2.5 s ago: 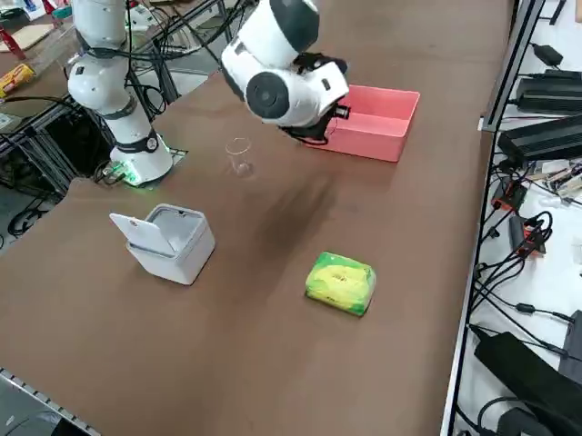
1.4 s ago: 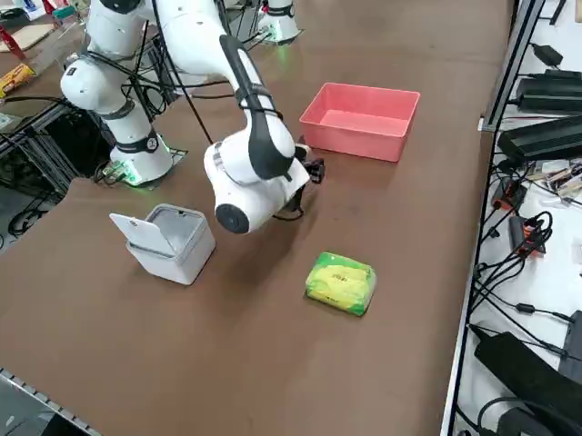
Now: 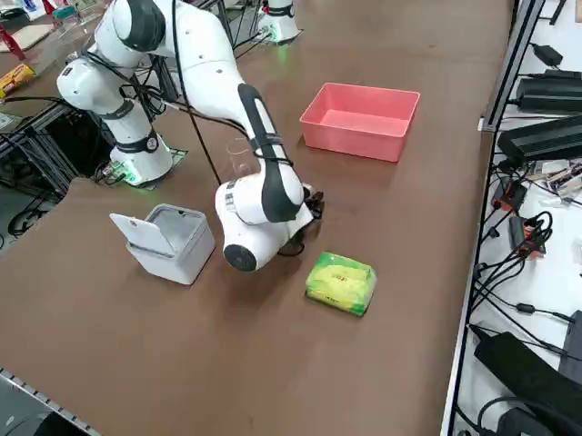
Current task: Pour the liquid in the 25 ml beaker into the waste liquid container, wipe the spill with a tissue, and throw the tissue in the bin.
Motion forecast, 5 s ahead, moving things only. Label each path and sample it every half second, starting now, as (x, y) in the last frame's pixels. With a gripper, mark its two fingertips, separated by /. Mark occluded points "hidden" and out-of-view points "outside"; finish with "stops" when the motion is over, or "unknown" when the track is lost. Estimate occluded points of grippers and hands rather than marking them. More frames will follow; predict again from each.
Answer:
gripper: (319, 195)/(305, 191) (321, 199)/(304, 194) (324, 202)/(299, 195) (324, 205)/(296, 197) (314, 214)/(285, 205) (305, 215)/(275, 206) (300, 214)/(269, 203) (299, 226)/(269, 205) (308, 235)/(288, 203) (314, 239)/(308, 202) (311, 245)/(325, 210)

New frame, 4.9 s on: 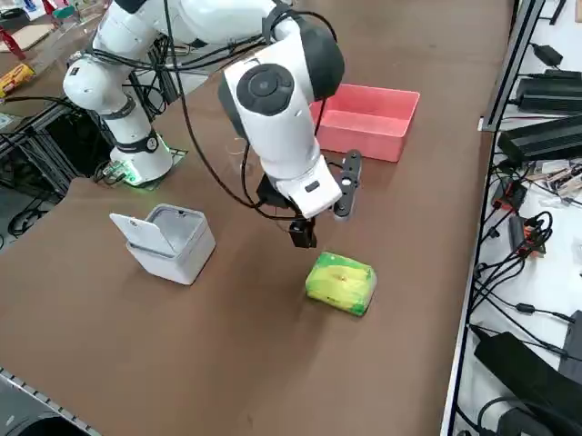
gripper: (311, 244)/(321, 207) (322, 257)/(340, 224) (341, 270)/(358, 238) (353, 262)/(367, 235) (351, 264)/(365, 238) (344, 273)/(359, 247) (338, 280)/(354, 254) (337, 281)/(352, 257) (341, 278)/(355, 254) (341, 278)/(354, 255) (339, 280)/(351, 258)

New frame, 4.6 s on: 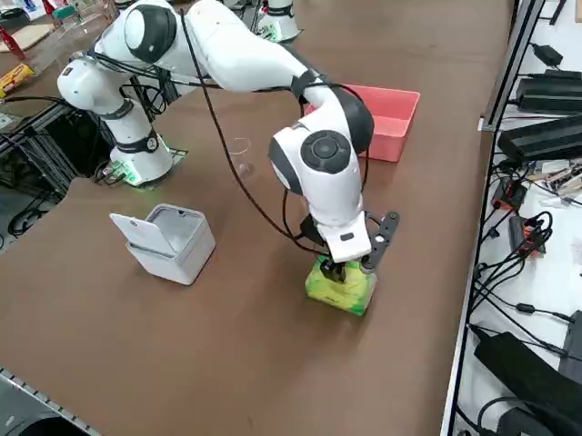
gripper: (340, 278)/(354, 255) (338, 281)/(350, 260) (335, 284)/(345, 265) (332, 287)/(342, 269) (331, 288)/(340, 271) (329, 290)/(337, 274) (328, 290)/(336, 276) (328, 289)/(335, 277) (329, 288)/(333, 280) (330, 286)/(331, 283) (330, 285)/(331, 284)

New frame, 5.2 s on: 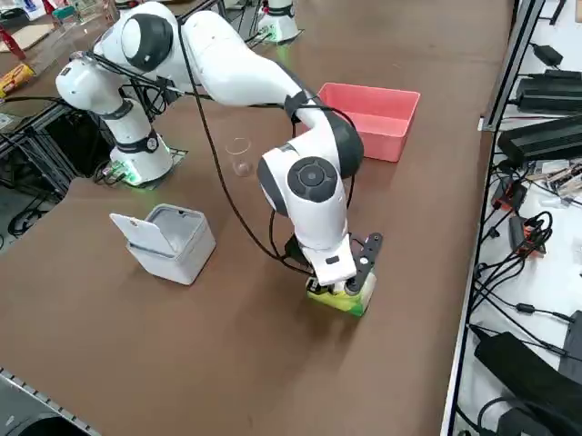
white tissue: (345, 280) (345, 279) (345, 278) (346, 275) (347, 271) (348, 265) (345, 254) (340, 239) (338, 222) (349, 198) (360, 173)
gripper: (330, 285)/(331, 284) (331, 284)/(332, 284) (337, 284)/(337, 283) (338, 284)/(339, 283) (342, 278)/(343, 278) (345, 259)/(345, 259) (341, 240)/(341, 239) (330, 215)/(330, 215) (327, 191)/(327, 190) (333, 171)/(334, 170) (353, 145)/(353, 144)

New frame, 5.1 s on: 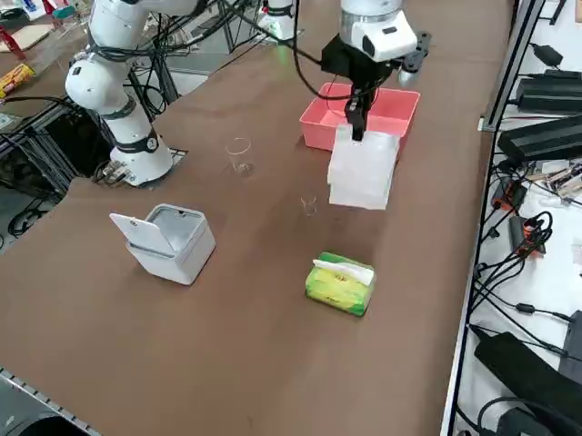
white tissue: (363, 167) (366, 154) (369, 141) (360, 138) (354, 142) (351, 147) (351, 150) (352, 152) (353, 154) (353, 157) (353, 160)
gripper: (358, 136)/(358, 136) (368, 118)/(368, 117) (368, 114)/(368, 114) (359, 114)/(359, 114) (353, 120)/(354, 119) (348, 126)/(349, 126) (348, 134)/(348, 133) (351, 133)/(351, 132) (351, 136)/(352, 136) (353, 139)/(353, 139) (353, 145)/(353, 144)

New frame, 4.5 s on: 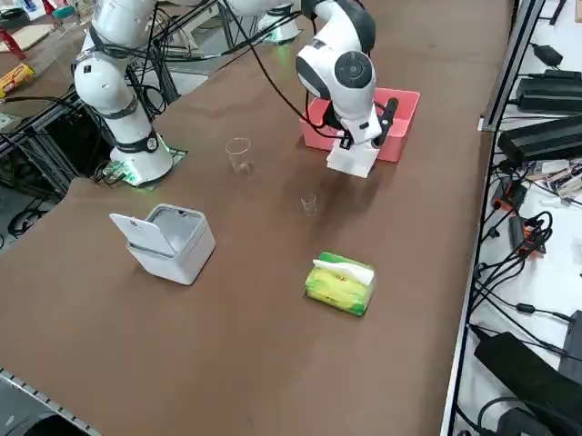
gripper: (353, 139)/(353, 139) (353, 145)/(353, 144) (352, 156)/(352, 155) (355, 162)/(355, 161) (356, 173)/(356, 172) (357, 170)/(357, 169) (356, 168)/(356, 168) (350, 166)/(350, 166) (340, 163)/(340, 163) stops

